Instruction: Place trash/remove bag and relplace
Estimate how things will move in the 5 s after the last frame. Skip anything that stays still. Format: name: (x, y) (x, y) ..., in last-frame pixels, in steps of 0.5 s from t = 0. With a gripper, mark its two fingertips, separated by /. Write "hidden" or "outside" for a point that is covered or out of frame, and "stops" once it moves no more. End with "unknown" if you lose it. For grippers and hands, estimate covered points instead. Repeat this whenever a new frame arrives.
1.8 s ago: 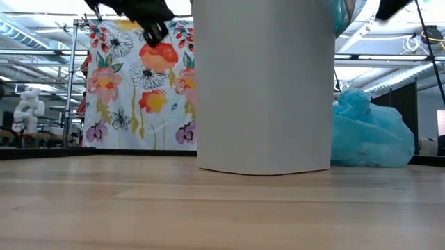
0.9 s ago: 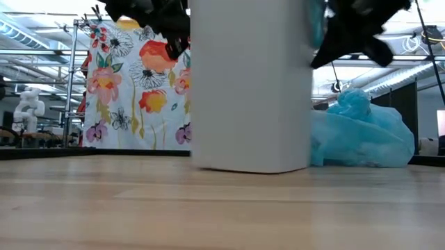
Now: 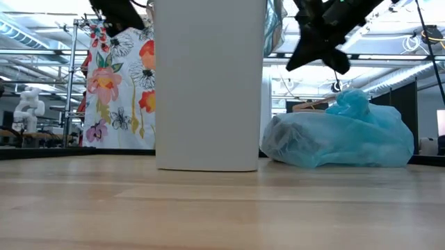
translucent blue bin liner: (219, 14) (219, 14) (219, 14) (219, 14) (219, 14) (219, 14) (218, 14) (217, 13) (212, 10) (209, 8) (206, 8)
robot's left gripper: (145, 28)/(145, 28) (145, 0)/outside outside (146, 2)/outside (154, 8)/(147, 1) (162, 7)/(161, 7) (160, 4)/(160, 4) outside outside outside outside
robot's right gripper: (283, 70)/(283, 70) (306, 40)/(306, 40) (305, 40)/(305, 40) (304, 37)/(304, 37) (297, 33)/(297, 33) (316, 19)/(316, 19) outside outside outside outside outside

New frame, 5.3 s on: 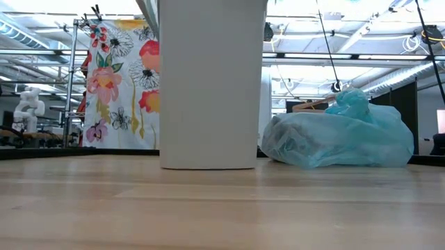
white trash bin: (211, 80) (210, 80) (209, 80) (209, 80) (209, 80) (209, 79) (210, 78) (214, 78) (219, 78) stops
translucent blue bin liner: (202, 7) (200, 7) (202, 7) (204, 7) (202, 7) (204, 5) (211, 1) (212, 1) (214, 1) hidden hidden

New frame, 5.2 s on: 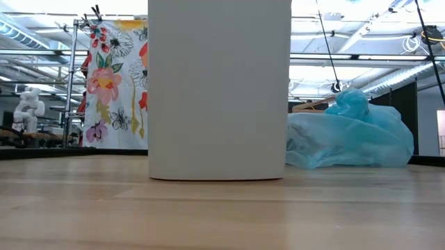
white trash bin: (218, 74) (206, 78) (203, 78) (209, 78) (215, 78) stops
translucent blue bin liner: hidden (205, 1) (203, 3) (204, 5) (208, 5) (209, 4) (209, 3) (215, 4) (218, 5) stops
robot's left gripper: outside outside outside outside outside outside outside outside outside outside (135, 1)/outside
robot's right gripper: outside outside (255, 7)/(255, 7) (270, 25)/(270, 25) outside outside outside outside outside outside (300, 3)/(300, 3)

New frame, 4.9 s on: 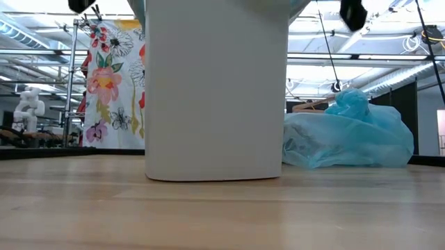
white trash bin: (216, 77) (216, 77) (229, 76) (220, 76) (216, 78) (222, 79) (229, 79) stops
translucent blue bin liner: (218, 6) (222, 7) (232, 11) (218, 15) (209, 18) (213, 21) (218, 26) stops
robot's left gripper: outside outside (165, 12)/(165, 12) (161, 32)/(161, 32) (153, 2)/(153, 2) (160, 30)/(160, 30) (159, 32)/(159, 32) (142, 18)/(142, 15) (129, 33)/(128, 30) (118, 88)/(116, 86) (121, 110)/(120, 109)
robot's right gripper: outside (279, 18)/(279, 18) (259, 49)/(259, 49) (257, 71)/(257, 71) (285, 49)/(285, 49) (295, 41)/(295, 41) (314, 57)/(314, 57) (314, 54)/(314, 54) (307, 50)/(307, 50) (302, 56)/(302, 56) (301, 59)/(301, 59)

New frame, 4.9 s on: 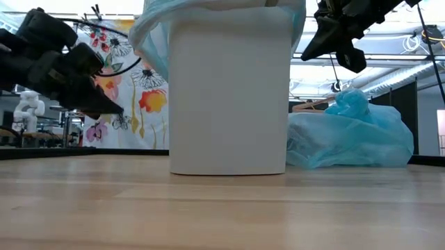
robot's left gripper: (121, 116)/(120, 115) (116, 95)/(114, 94) (126, 88)/(125, 87) (118, 77)/(117, 76) (110, 90)/(109, 89) stops
robot's right gripper: (301, 59)/(301, 59) (303, 61)/(303, 61) (303, 62)/(303, 62) (308, 67)/(308, 67) (308, 67)/(308, 67) (307, 68)/(307, 68) (309, 70)/(309, 70) (301, 33)/(301, 33) (341, 27)/(341, 27) (363, 54)/(363, 54) (360, 73)/(360, 73)

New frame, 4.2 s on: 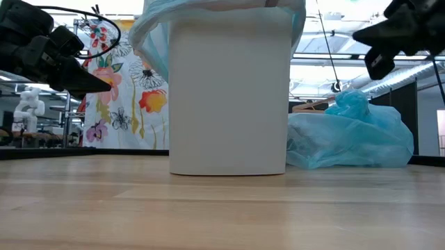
robot's right gripper: (349, 37)/(349, 37) (361, 73)/(361, 73) stops

